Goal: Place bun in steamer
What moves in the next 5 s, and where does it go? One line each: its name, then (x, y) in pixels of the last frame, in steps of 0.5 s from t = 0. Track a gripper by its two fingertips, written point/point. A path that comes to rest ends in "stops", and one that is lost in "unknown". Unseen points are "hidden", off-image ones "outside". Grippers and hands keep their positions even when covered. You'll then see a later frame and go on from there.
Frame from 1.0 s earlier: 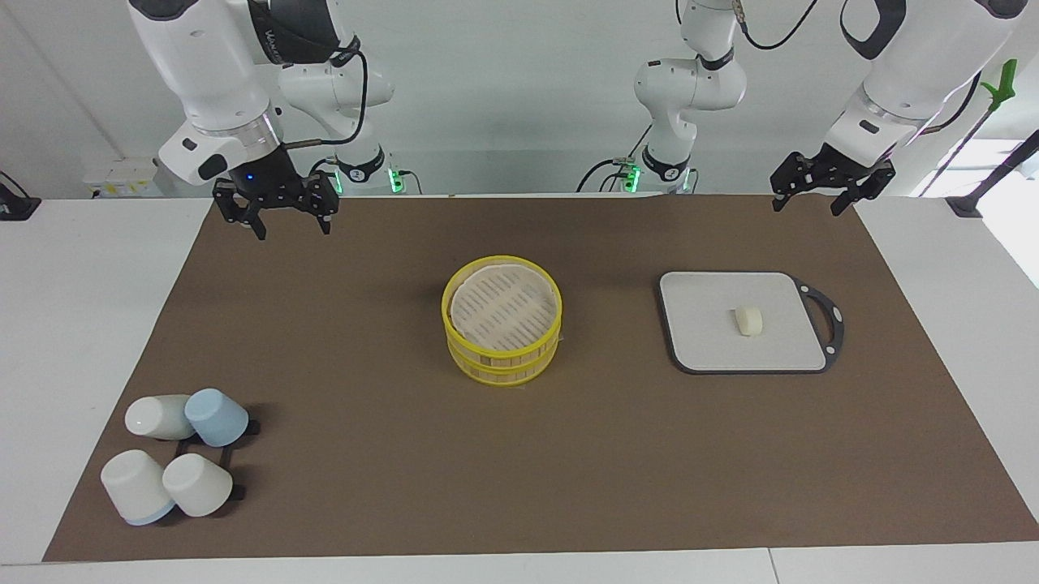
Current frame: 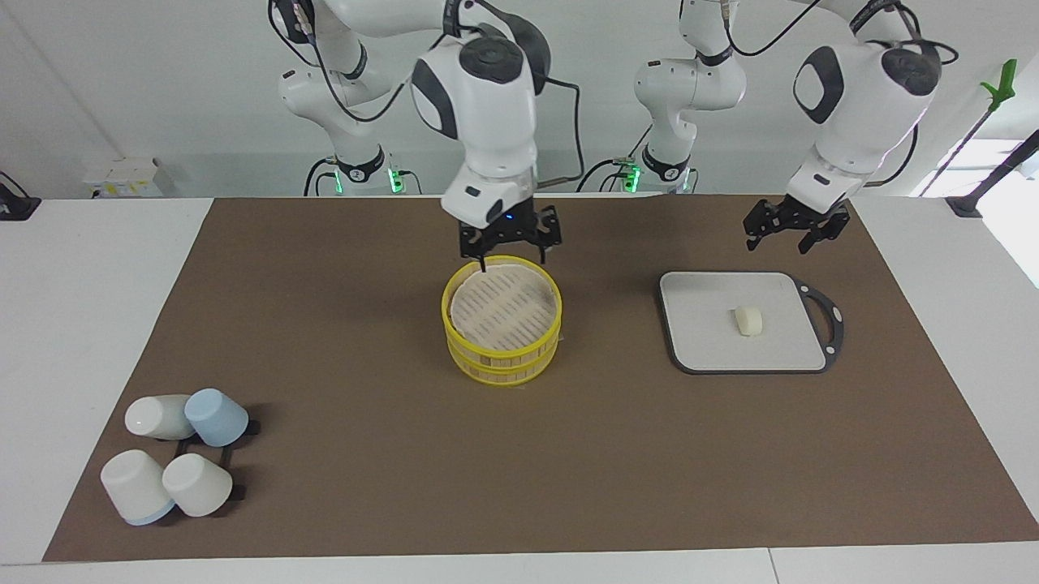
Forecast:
yellow-rimmed steamer lid: (502, 308) (502, 308) (502, 308) (486, 308) (420, 308) (315, 317) (265, 335) (266, 333) (302, 334) (360, 331) (462, 315)
small white bun: (748, 321) (748, 321) (748, 321) (750, 321) (747, 320) (658, 320) (517, 325) (515, 330) (515, 333) (515, 333) hidden
robot's left gripper: (753, 247)/(801, 250) (723, 297)/(766, 298) (735, 318)/(777, 319) (735, 325)/(766, 325) (744, 317)/(760, 317) (614, 321)/(631, 316) (497, 336)/(513, 332) (496, 341)/(528, 331) (566, 305)/(609, 290) (750, 234)/(800, 229) (788, 214)/(841, 213)
robot's right gripper: (484, 268)/(537, 261) (543, 302)/(590, 298) (544, 300)/(577, 296) (553, 303)/(557, 302) (477, 301)/(482, 300) (331, 305)/(336, 303) (336, 309)/(342, 307) (336, 308)/(341, 306) (337, 308)/(342, 306) (520, 290)/(525, 289) (550, 305)/(555, 304)

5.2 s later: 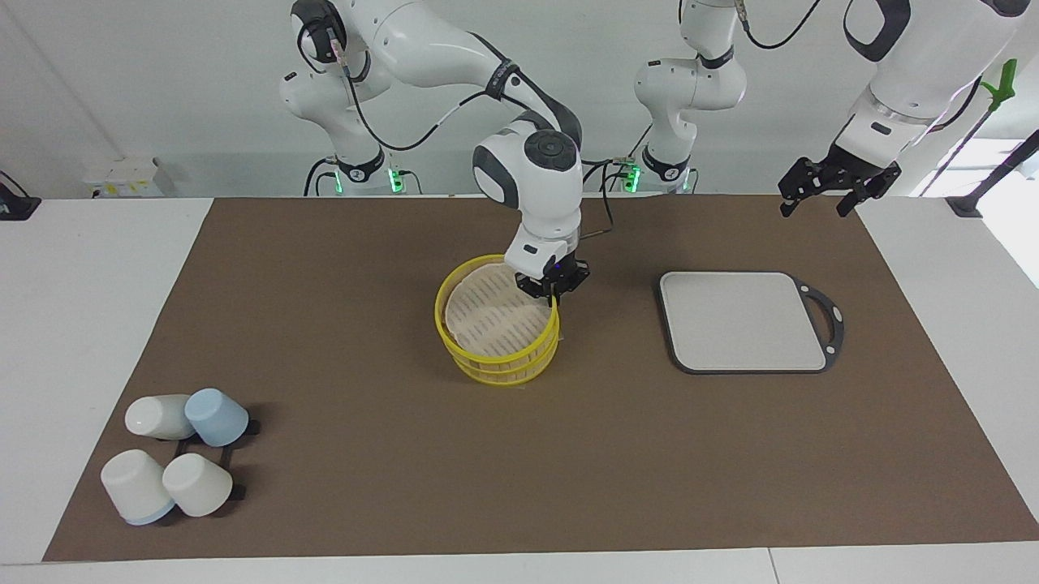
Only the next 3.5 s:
robot's right gripper: (552, 306)/(556, 305) (555, 304)/(559, 303) (549, 302)/(575, 297) (443, 296)/(497, 296) (332, 230)/(390, 231) (275, 232)/(333, 231) (271, 238)/(329, 237) (269, 240)/(327, 240)

